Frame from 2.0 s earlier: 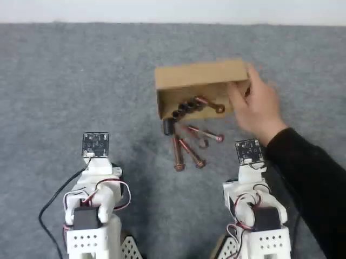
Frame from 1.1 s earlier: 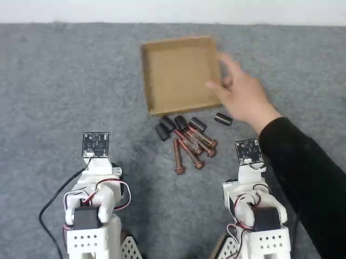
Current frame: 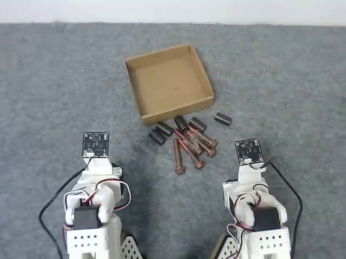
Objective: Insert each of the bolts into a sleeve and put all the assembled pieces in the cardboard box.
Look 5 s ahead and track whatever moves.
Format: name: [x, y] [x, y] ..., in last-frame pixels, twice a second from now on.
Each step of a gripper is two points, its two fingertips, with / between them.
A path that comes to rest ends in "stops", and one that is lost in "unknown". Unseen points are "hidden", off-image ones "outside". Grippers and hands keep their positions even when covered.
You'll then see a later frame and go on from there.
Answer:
left gripper: [109, 164]/[114, 164] [114, 163]/[118, 163] [110, 154]/[114, 154] [106, 143]/[110, 143] [101, 128]/[105, 128] [120, 128]/[124, 128] [125, 144]/[130, 144] [126, 145]/[134, 144] stops
right gripper: [234, 181]/[238, 180] [234, 181]/[238, 180] [233, 180]/[237, 179] [233, 174]/[238, 173] [237, 159]/[242, 158] [238, 155]/[243, 155] [242, 142]/[247, 141] [236, 133]/[242, 129] [230, 122]/[241, 112] [222, 123]/[233, 110] [218, 123]/[227, 111]

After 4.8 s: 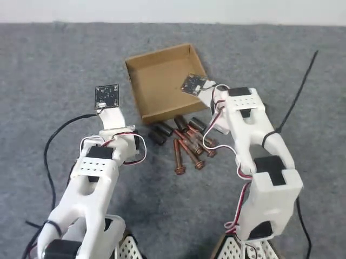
copper bolt: [178, 156] [178, 156] [178, 156] [178, 156] [178, 156] [178, 156] hidden hidden hidden hidden [171, 163]
left gripper: [126, 142]/[134, 142] [126, 142]/[133, 142] [125, 142]/[133, 142] [126, 143]/[133, 142] [132, 145]/[140, 145] [163, 154]/[171, 156] [172, 157]/[181, 158] [173, 157]/[188, 159] [173, 157]/[186, 159] [170, 158]/[178, 162] [165, 159]/[171, 164]
right gripper: [218, 124]/[227, 110] [219, 123]/[226, 112] [223, 121]/[229, 113] [234, 127]/[241, 122] [242, 141]/[250, 138] stops

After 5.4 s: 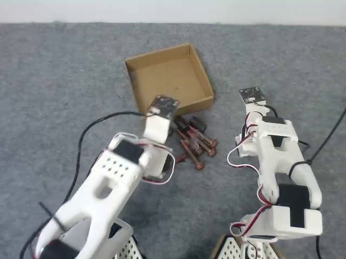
copper bolt: [172, 164] [172, 164] [171, 163] [165, 155] [159, 150] [158, 149] [158, 149] [158, 149] [157, 149] [155, 149] [152, 150]
left gripper: [161, 161]/[168, 164] [162, 181]/[170, 184] [160, 170]/[169, 172] [149, 156]/[159, 156] [145, 149]/[154, 147] [147, 150]/[156, 146] [149, 151]/[159, 146] [148, 149]/[161, 143] [148, 149]/[159, 143] [149, 149]/[156, 144] [148, 149]/[153, 146]

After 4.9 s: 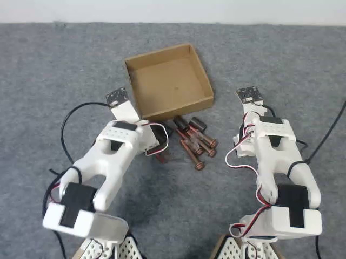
black sleeve: hidden hidden hidden hidden hidden [203, 83] [192, 103] [179, 129] [171, 138] [165, 138] hidden
copper bolt: [153, 148] [148, 154] [142, 160] [133, 157] [131, 156] [131, 156] [131, 156] [131, 156] hidden [128, 83] [138, 87]
left gripper: [149, 149]/[154, 145] [144, 150]/[149, 148] [139, 151]/[145, 151] [130, 148]/[136, 147] [128, 147]/[134, 146] [128, 147]/[134, 146] [128, 147]/[134, 146] [128, 147]/[134, 146] [127, 126]/[133, 124] [124, 94]/[131, 92] [134, 85]/[141, 84]
right gripper: [241, 142]/[249, 139] [241, 142]/[249, 139] [241, 142]/[249, 139] [237, 133]/[246, 130] [226, 107]/[235, 104] [203, 90]/[213, 86] [187, 107]/[198, 103] [174, 133]/[184, 128] [166, 143]/[176, 137] [160, 143]/[171, 137] [157, 140]/[167, 133]

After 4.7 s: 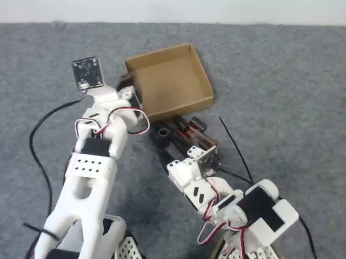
copper bolt: [128, 83] [145, 91] [151, 95] [154, 99] [160, 105] [164, 108] [166, 109] [168, 112] [168, 117] [169, 125] [171, 130]
left gripper: [123, 80]/[130, 79] [141, 88]/[148, 88] [147, 93]/[154, 93] [150, 97]/[157, 98] [156, 103]/[164, 104] [159, 106]/[167, 108] [162, 107]/[170, 109] [164, 111]/[172, 112] [164, 116]/[172, 117] [165, 123]/[173, 124] [166, 127]/[174, 130]
right gripper: [158, 141]/[169, 135] [155, 139]/[166, 132] [155, 139]/[165, 132] [156, 139]/[166, 133] [160, 140]/[170, 134] [163, 141]/[173, 135] [164, 141]/[175, 135] [165, 142]/[176, 135] [166, 140]/[176, 134] stops

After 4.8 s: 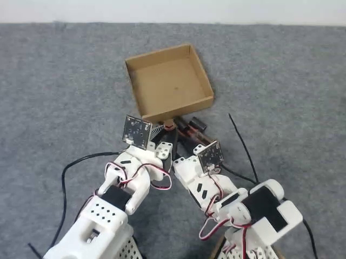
black sleeve: hidden hidden [180, 134] [180, 134] [180, 135] [183, 129] [191, 102] [191, 67] [184, 50] hidden hidden
copper bolt: [169, 129] [174, 131] [178, 132] [180, 133] [180, 133] [184, 128] [191, 102] [191, 68] [184, 50] [186, 71] hidden
left gripper: [166, 127]/[174, 129] [165, 128]/[175, 131] [165, 128]/[177, 134] [159, 124]/[170, 129] [143, 122]/[149, 124] [116, 134]/[121, 135] [102, 149]/[106, 149] stops
right gripper: [167, 139]/[177, 133] [170, 139]/[180, 133] [173, 138]/[184, 133] [174, 138]/[185, 133] [174, 138]/[185, 133] [178, 132]/[189, 127] [186, 103]/[197, 99] [186, 67]/[197, 64] [181, 51]/[191, 47] [182, 73]/[192, 69] [184, 82]/[194, 78]

